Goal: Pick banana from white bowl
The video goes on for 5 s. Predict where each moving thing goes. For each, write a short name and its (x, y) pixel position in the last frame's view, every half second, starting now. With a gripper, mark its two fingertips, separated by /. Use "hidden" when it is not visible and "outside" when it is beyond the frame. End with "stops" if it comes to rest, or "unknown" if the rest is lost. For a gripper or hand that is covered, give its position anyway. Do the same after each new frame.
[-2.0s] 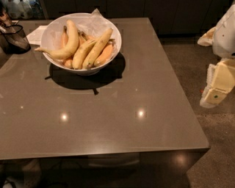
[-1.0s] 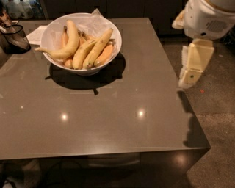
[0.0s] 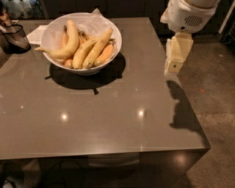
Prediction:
robot gripper: (170, 75)/(162, 21) (165, 68)/(157, 17) (157, 62)/(148, 13) (146, 57)/(136, 10) (135, 52)/(124, 7) (126, 48)/(117, 15) (118, 45)/(110, 20) (109, 45)/(99, 20) (104, 46)/(94, 22) (104, 49)/(94, 26) (108, 51)/(98, 30)

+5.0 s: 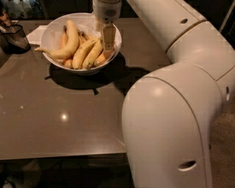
robot gripper: (108, 51)/(98, 30) (109, 52)/(100, 31) (109, 52)/(101, 31) (109, 52)/(101, 32) (110, 51)/(102, 33) (110, 50)/(103, 35) (109, 46)/(104, 36) (108, 46)/(103, 36) (108, 46)/(103, 36) (108, 42)/(103, 31) (108, 39)/(104, 28)

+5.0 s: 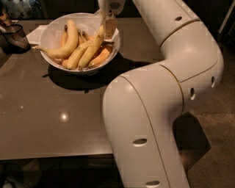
long yellow banana: (94, 46) (102, 39) (107, 35) (108, 33) (108, 33) (111, 39) (111, 41) stops
robot gripper: (108, 39)/(104, 28) (116, 31)/(112, 19) (122, 27)/(119, 14) (124, 26)/(121, 13) (124, 25)/(121, 12) (125, 33)/(124, 11) (125, 36)/(125, 11) (122, 36)/(122, 10) (117, 36)/(117, 7) (114, 35)/(115, 12) (113, 38)/(114, 17)

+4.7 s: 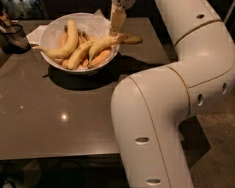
long yellow banana: (111, 41) (111, 41) (111, 41) (111, 41) (111, 41) (111, 41) (112, 42) (112, 43) (112, 42) (110, 35) (108, 31)
robot gripper: (113, 36)/(114, 14) (112, 39)/(114, 18) (113, 42)/(113, 21) (112, 44)/(113, 24) (109, 46)/(111, 26) (108, 49)/(111, 28) (109, 50)/(112, 30) (110, 50)/(112, 32) (110, 49)/(112, 33) (108, 42)/(112, 26) (107, 38)/(110, 22)

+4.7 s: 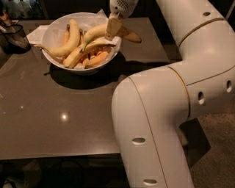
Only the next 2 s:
long yellow banana: (109, 33) (107, 30) (105, 28) (102, 26) (100, 26)
robot gripper: (108, 39)/(111, 24) (106, 38)/(109, 22) (104, 36)/(107, 19) (102, 34)/(105, 17) (100, 34)/(103, 17)

